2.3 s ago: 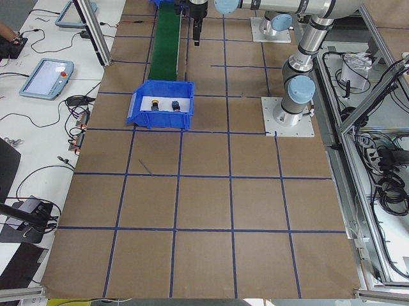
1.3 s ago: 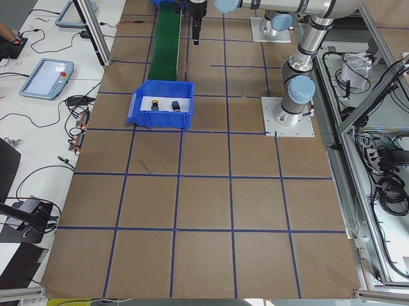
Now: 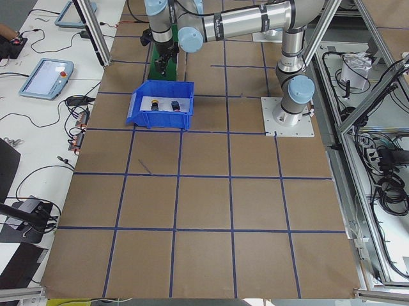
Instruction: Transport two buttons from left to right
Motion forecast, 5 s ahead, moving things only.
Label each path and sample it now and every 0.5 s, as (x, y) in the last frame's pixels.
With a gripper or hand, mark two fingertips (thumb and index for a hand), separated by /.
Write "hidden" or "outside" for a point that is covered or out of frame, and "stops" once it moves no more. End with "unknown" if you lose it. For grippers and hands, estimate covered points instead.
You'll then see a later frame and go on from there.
red push button: (176, 106) (176, 106) (176, 106) (176, 106) (175, 106) (171, 104) (168, 92) (166, 79) (163, 65) (164, 58) (166, 56)
robot's left gripper: (165, 77)/(175, 65) (160, 92)/(175, 83) (163, 108)/(177, 101) (167, 114)/(180, 106) (171, 115)/(182, 109) (169, 111)/(176, 107) (167, 96)/(174, 92) (167, 74)/(171, 69) (161, 65)/(162, 60) (166, 63)/(166, 58) (168, 62)/(168, 56)

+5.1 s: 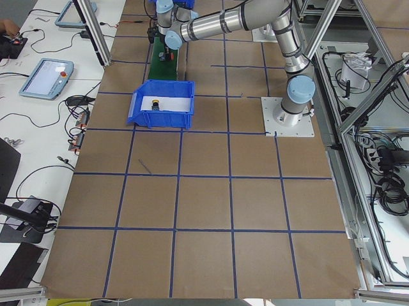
yellow push button: (155, 105) (155, 105) (155, 105) (155, 105) (155, 105) (155, 105) (156, 103) (156, 98) (157, 93) (158, 86) (160, 76)
human hand: (14, 33)/(18, 33) (27, 24)/(32, 23) (36, 18)/(41, 17) stops
robot's left gripper: (168, 62)/(168, 56) (168, 61)/(167, 50) (159, 63)/(160, 51) (145, 79)/(152, 67) (139, 91)/(153, 83) (139, 101)/(156, 96) (148, 107)/(163, 103) (151, 110)/(165, 106) (154, 106)/(161, 103) (157, 87)/(162, 82) (159, 68)/(162, 63)

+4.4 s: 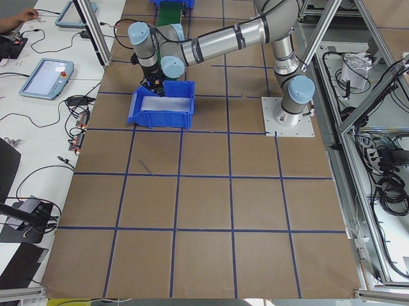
yellow push button: (158, 89) (160, 79) (161, 69) (162, 64) (162, 66) (163, 66) (163, 64) (163, 63) (163, 62) stops
robot's left gripper: (156, 93)/(162, 89) (159, 71)/(163, 66) (160, 67)/(161, 62) (162, 69)/(163, 64) (162, 73)/(162, 64) (172, 56)/(173, 44) (194, 42)/(194, 30) (190, 39)/(189, 27) stops
robot's right gripper: outside outside outside outside outside outside (184, 3)/outside (172, 18)/(173, 10) (168, 30)/(168, 22) (164, 36)/(164, 28) (165, 39)/(164, 31)

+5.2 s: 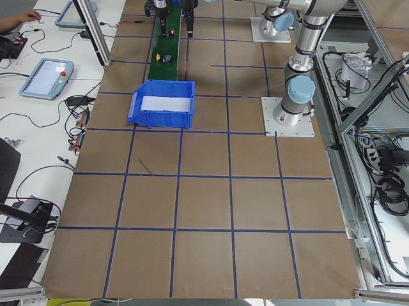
yellow push button: (164, 58) (164, 56) (164, 55) (164, 54) (164, 52) (165, 51) (165, 49) (165, 48) (165, 46) stops
robot's right gripper: (165, 40)/(165, 33) (164, 38)/(164, 34) (161, 26)/(161, 22) (163, 1)/outside outside outside outside outside outside outside (169, 7)/(167, 1)

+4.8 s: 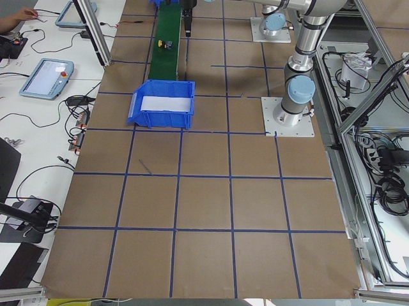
yellow push button: (166, 44) (166, 43) (166, 41) (166, 40) (166, 39) (166, 37) (166, 36) (166, 35) (166, 33) stops
robot's right gripper: outside (173, 16)/(171, 10) (176, 24)/(174, 17) (176, 26)/(174, 19) stops

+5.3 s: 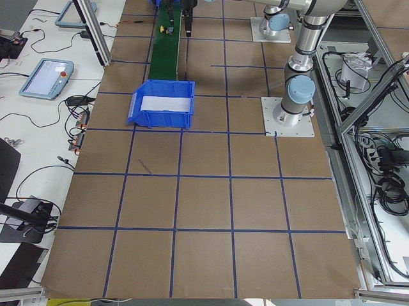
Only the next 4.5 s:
yellow push button: (167, 30) (167, 29) (167, 27) (166, 24) (166, 17) (165, 10) hidden hidden hidden hidden
robot's right gripper: (173, 28)/(171, 21) (171, 30)/(169, 23) (171, 33)/(170, 27) (170, 33)/(169, 29) (169, 25)/(168, 22) (168, 17)/(167, 14) (170, 4)/(169, 1) outside outside outside

